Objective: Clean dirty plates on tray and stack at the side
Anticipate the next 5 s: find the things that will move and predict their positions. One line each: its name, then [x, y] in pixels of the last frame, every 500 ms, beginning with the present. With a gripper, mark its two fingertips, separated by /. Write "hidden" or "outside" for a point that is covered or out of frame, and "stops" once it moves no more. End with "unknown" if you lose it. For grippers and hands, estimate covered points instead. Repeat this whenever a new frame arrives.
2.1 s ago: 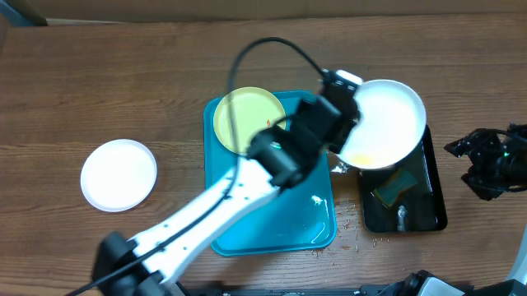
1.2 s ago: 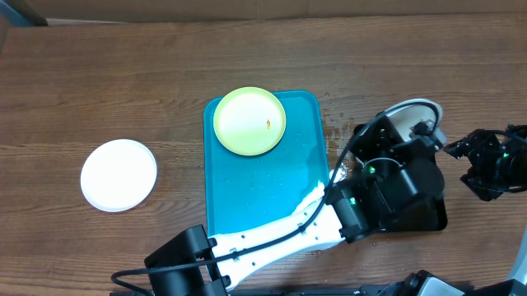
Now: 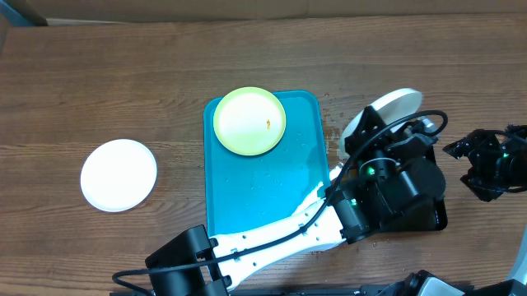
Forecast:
white plate: [381, 124] [243, 118] [143, 164] [115, 176] [119, 173] stops
yellow-green plate: [249, 121] [249, 121] [249, 121] [249, 121] [249, 121] [249, 121] [253, 145] [250, 174] stops
robot's left gripper: [367, 109]/[367, 109] [203, 121]/[203, 121] [68, 189]/[68, 189] [86, 193]/[102, 170] [183, 138]/[213, 138] [208, 133]/[227, 133] [218, 150]/[218, 150] [211, 184]/[221, 182] [216, 181]/[236, 178] [215, 177]/[236, 174] [214, 177]/[237, 174]
robot's right gripper: [447, 150]/[463, 179] [447, 150]/[463, 179] [446, 151]/[462, 180] [441, 150]/[458, 177] [388, 150]/[411, 165] [372, 168]/[396, 182] [373, 167]/[396, 182] [372, 168]/[397, 183] [381, 190]/[394, 200] [381, 193]/[397, 205] [357, 179]/[370, 183]

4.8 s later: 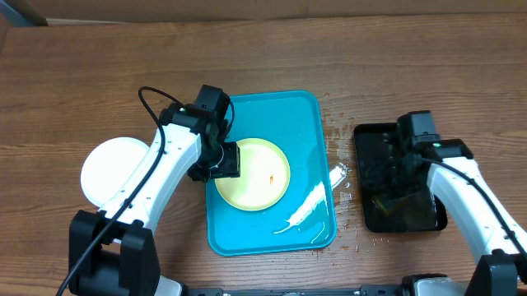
green and yellow sponge: [394, 197] [388, 197] [383, 197] [377, 197] [377, 197] [377, 197] [377, 197] [376, 193] [374, 189] [373, 188] [371, 178]
black water tray: [400, 177] [394, 177] [388, 178] [382, 178] stops
robot's left gripper: [214, 177]/[237, 174] [214, 177]/[237, 174] [214, 177]/[237, 174] [214, 177]/[237, 175] [213, 176]/[238, 174] [213, 174]/[240, 172] [213, 174]/[240, 172] [210, 171]/[241, 170] [207, 170]/[240, 169] [205, 168]/[239, 167] [207, 172]/[231, 173]
robot's right gripper: [367, 180]/[379, 186] [354, 177]/[363, 180] [352, 177]/[359, 178] [338, 179]/[345, 179] [365, 176]/[375, 181] [374, 194]/[377, 196] [371, 186]/[390, 196] [377, 197]/[378, 198] [369, 174]/[389, 183] [372, 187]/[380, 191] [380, 185]/[380, 185]

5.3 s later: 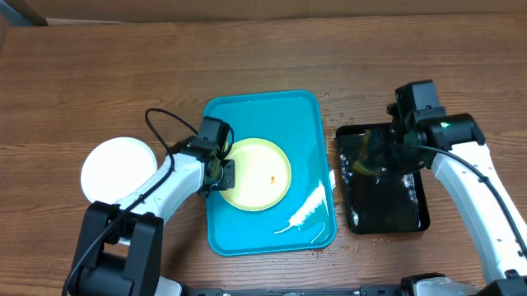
yellow-green plate: [254, 174] [261, 178] [262, 179] [265, 181] [269, 181] [265, 179] [264, 178] [269, 180] [293, 170] [331, 151] [361, 135]
green and yellow sponge: [367, 155] [289, 159] [266, 188] [278, 192] [295, 190] [325, 171] [351, 165] [369, 173] [376, 177] stops
robot's left gripper: [217, 181]/[223, 181] [226, 182]/[226, 182] [227, 183]/[227, 183] [228, 182]/[229, 182] [230, 183]/[230, 183] [225, 182]/[225, 182] [225, 182]/[225, 182] [230, 179]/[230, 179] [271, 138]/[271, 138] [321, 122]/[321, 122] [338, 127]/[338, 127]
robot's right gripper: [373, 156]/[373, 156] [294, 161]/[294, 161] [272, 183]/[272, 183] [284, 188]/[284, 188] [305, 192]/[305, 192] [337, 173]/[337, 173] [376, 147]/[376, 147] [370, 167]/[389, 178] [409, 144]/[426, 162] [409, 146]/[427, 166] [410, 150]/[429, 170]

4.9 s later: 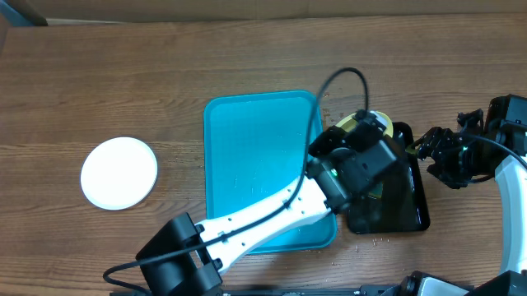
yellow-green plate: [361, 136] [361, 131] [361, 125] [297, 131] [217, 139] [137, 148] [117, 176] stops
robot's left gripper: [333, 128]/[333, 128] [347, 117]/[347, 117] [346, 111]/[346, 111] [343, 114]/[343, 114] [251, 123]/[251, 123] [95, 171]/[95, 171] [80, 206]/[89, 192] [104, 146]/[126, 130] [189, 146]/[233, 159] [193, 151]/[237, 165] [198, 151]/[240, 163]
robot's right gripper: [410, 150]/[429, 170] [410, 150]/[430, 170] [410, 150]/[430, 170] [410, 151]/[429, 171] [410, 153]/[429, 173] [409, 154]/[429, 174] [409, 153]/[429, 174] [408, 155]/[429, 174] [377, 154]/[412, 164] [364, 160]/[399, 167] [369, 144]/[406, 145]

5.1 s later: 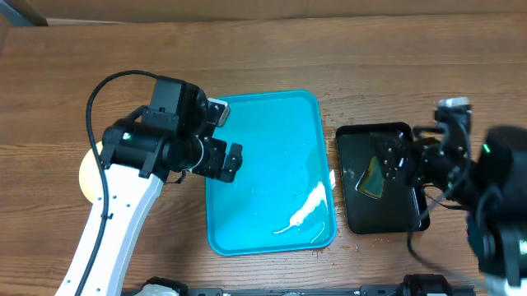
robot's left gripper: [199, 151]/[240, 163] [201, 152]/[242, 163] [202, 152]/[242, 163] [202, 152]/[242, 163] [202, 152]/[242, 163] [185, 150]/[230, 165] [153, 148]/[205, 161] [151, 162]/[201, 172] [159, 162]/[206, 171] [167, 171]/[211, 179] [167, 171]/[211, 179]
robot's right gripper: [375, 134]/[415, 128] [397, 171]/[447, 157] [382, 169]/[427, 157] [377, 170]/[420, 160] stops

